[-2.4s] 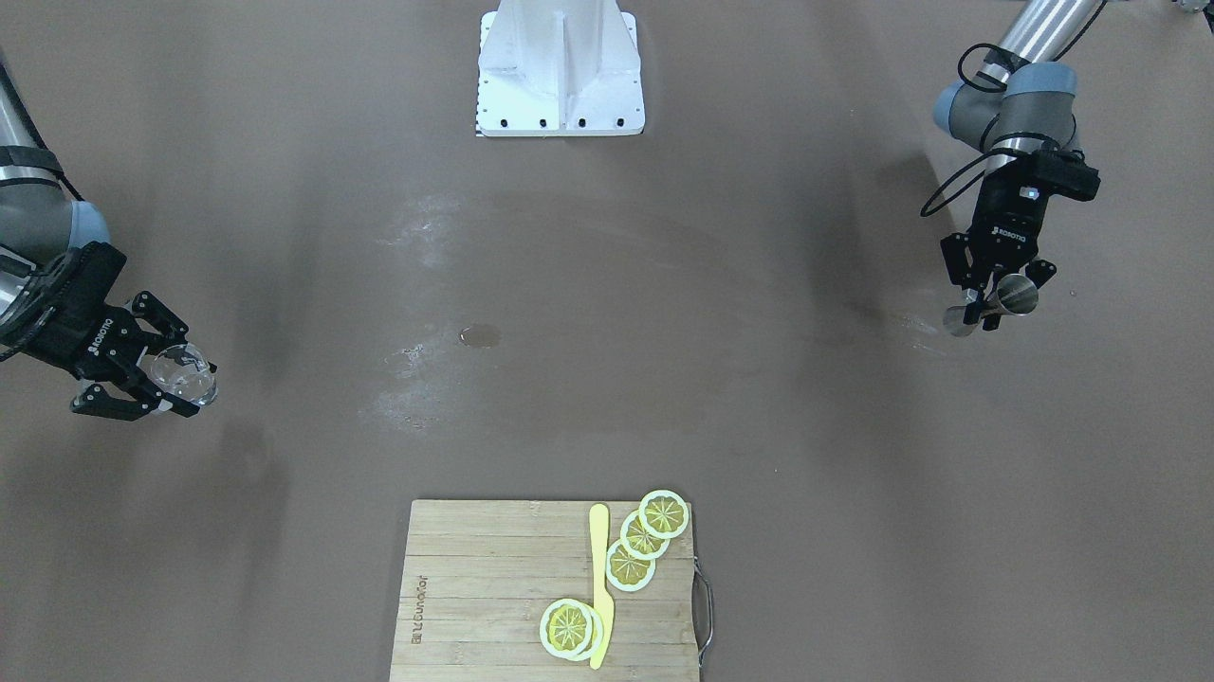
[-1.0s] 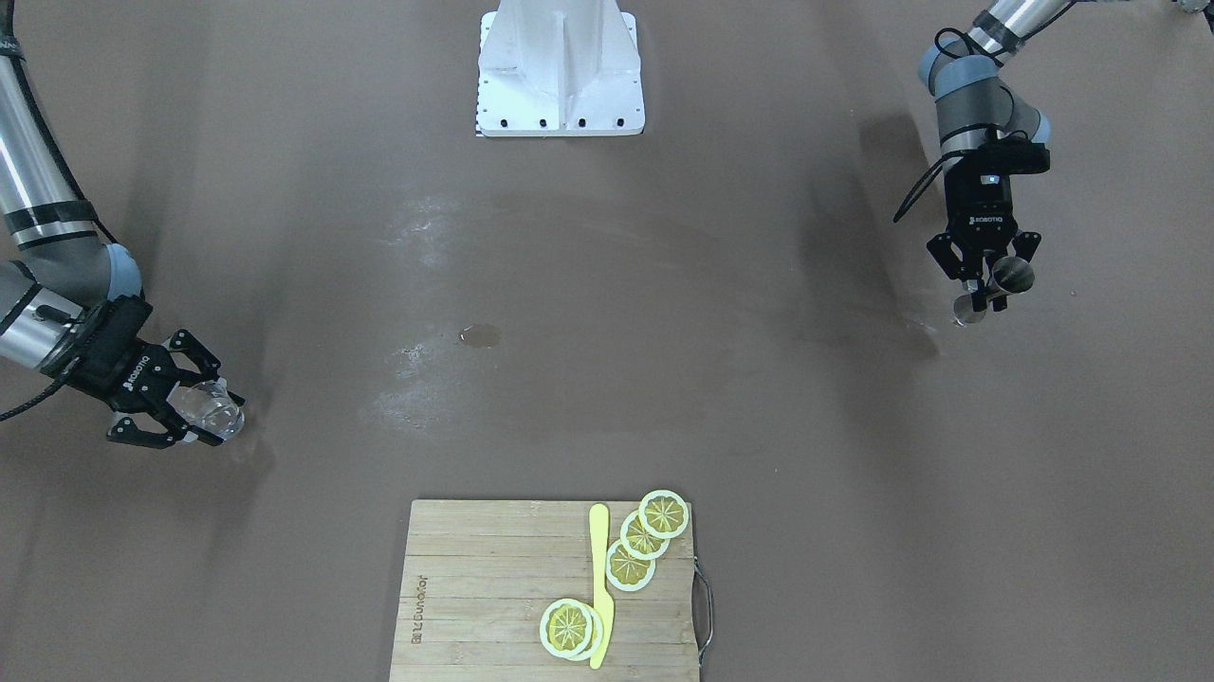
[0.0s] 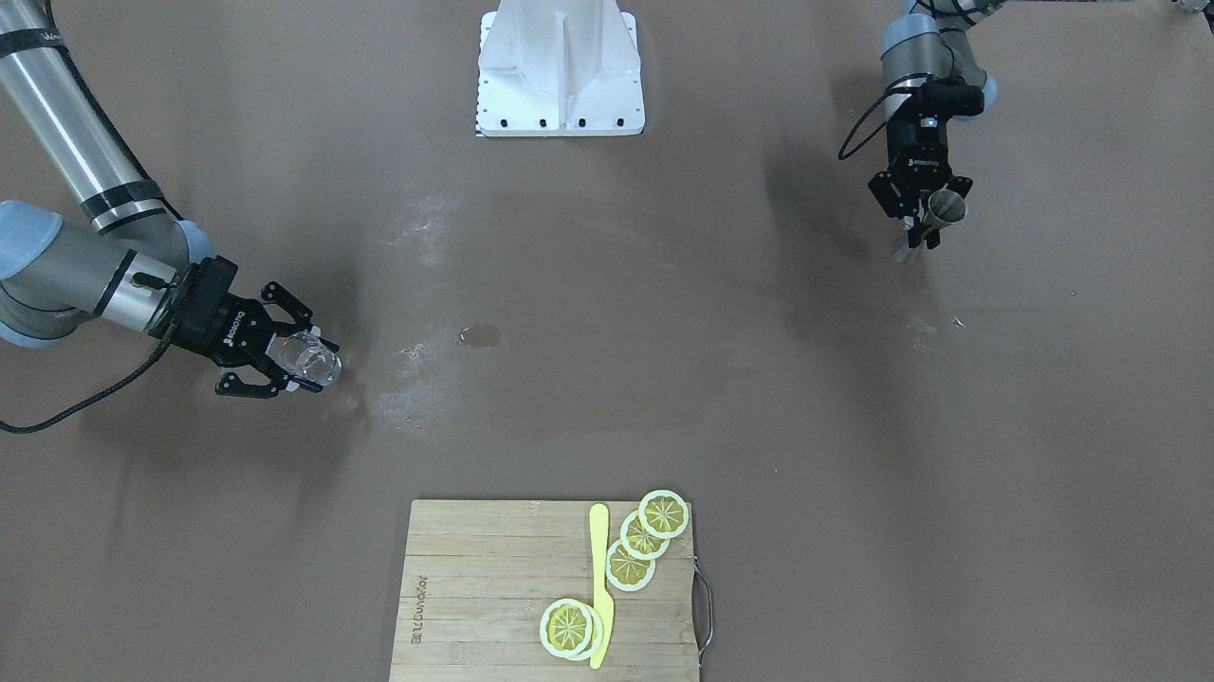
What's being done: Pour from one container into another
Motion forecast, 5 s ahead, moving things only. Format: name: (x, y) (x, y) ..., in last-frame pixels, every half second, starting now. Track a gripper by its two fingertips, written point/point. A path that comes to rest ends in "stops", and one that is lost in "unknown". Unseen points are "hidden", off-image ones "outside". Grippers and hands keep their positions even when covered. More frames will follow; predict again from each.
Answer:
small clear glass: (309, 360) (335, 343) (339, 342) stops
robot's left gripper: (931, 249)/(917, 248) (920, 250)/(906, 249) (921, 257)/(907, 257) (920, 257)/(906, 257) (923, 257)/(902, 256) (940, 243)/(882, 241) (945, 220)/(883, 215) (961, 196)/(897, 188) (994, 196)/(930, 188) (1013, 227)/(951, 220) (1014, 249)/(958, 242)
robot's right gripper: (344, 354)/(330, 388) (371, 335)/(360, 368) (373, 333)/(362, 366) (371, 334)/(360, 368) (372, 334)/(362, 367) (374, 331)/(364, 364) (373, 322)/(359, 369) (370, 312)/(351, 373) (346, 298)/(324, 363) (228, 348)/(181, 419) (96, 435)/(8, 500)

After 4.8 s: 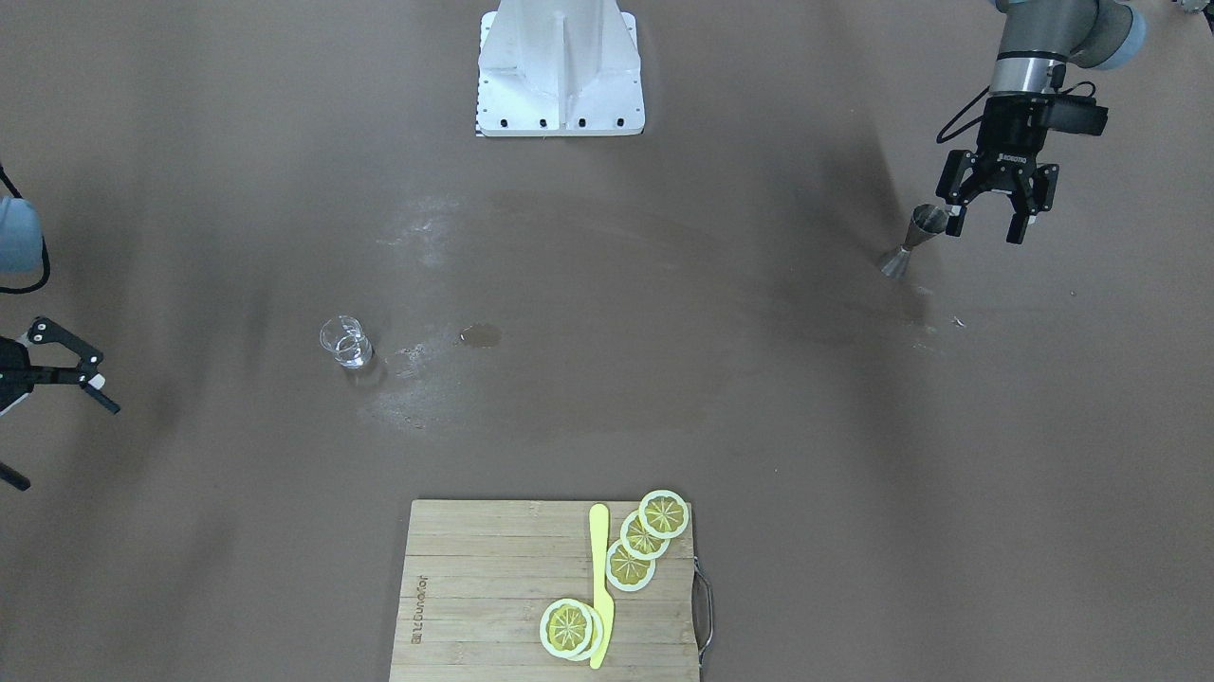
robot's left gripper: (1011, 244)/(954, 237) (1027, 255)/(972, 249) (1034, 274)/(983, 272) (1059, 282)/(1012, 287) (1136, 260)/(1084, 261) outside/(1155, 235) outside outside outside outside outside
robot's right gripper: (130, 413)/(52, 481) (45, 460)/outside outside outside outside outside outside outside outside outside outside

